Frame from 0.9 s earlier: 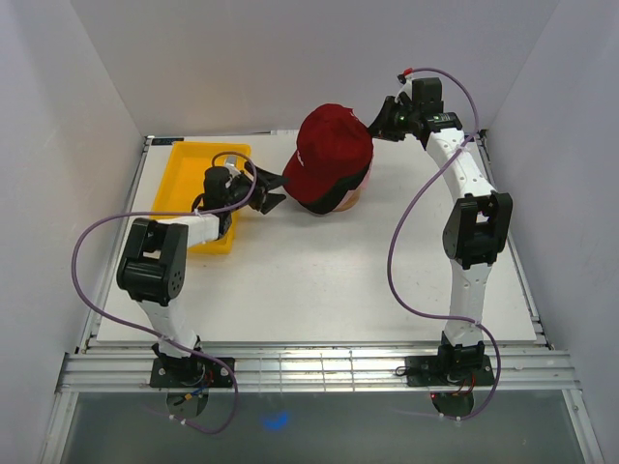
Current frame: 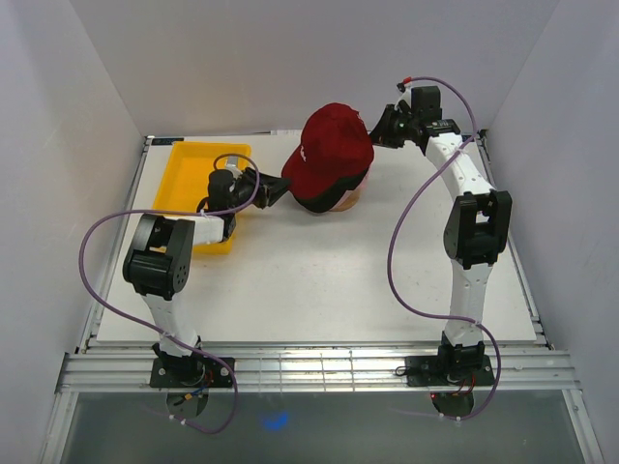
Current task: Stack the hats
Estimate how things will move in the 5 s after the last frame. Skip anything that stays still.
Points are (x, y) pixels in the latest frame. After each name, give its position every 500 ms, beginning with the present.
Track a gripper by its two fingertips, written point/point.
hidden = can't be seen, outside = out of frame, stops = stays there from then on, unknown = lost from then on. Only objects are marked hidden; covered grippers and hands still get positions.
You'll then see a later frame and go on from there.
red baseball cap: (330, 152) (331, 151) (333, 150) (334, 150) (337, 151) (340, 153) stops
robot's left gripper: (290, 186)/(291, 181) (292, 182)/(293, 172) (293, 169)/(293, 169) (293, 174)/(293, 174) (298, 170)/(298, 170) (301, 179)/(301, 179) (303, 183)/(303, 183) (305, 184)/(305, 184) (308, 188)/(308, 188) (310, 191)/(310, 191) (313, 220)/(316, 217)

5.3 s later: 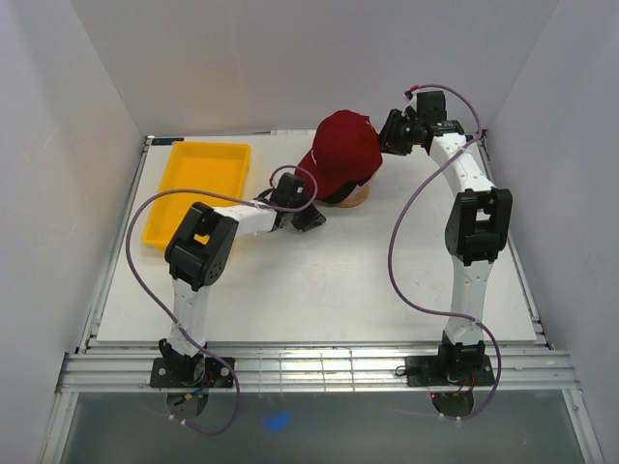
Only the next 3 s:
robot's left gripper: (318, 226)/(323, 222) (306, 241)/(312, 237) (295, 245)/(302, 242) (290, 224)/(298, 220) (284, 210)/(291, 205) (276, 184)/(287, 179) (254, 178)/(269, 175)
robot's right gripper: (371, 148)/(380, 151) (368, 146)/(385, 152) (366, 140)/(385, 149) (363, 122)/(377, 133) (367, 121)/(378, 133) (404, 121)/(421, 132) (416, 185)/(442, 194)

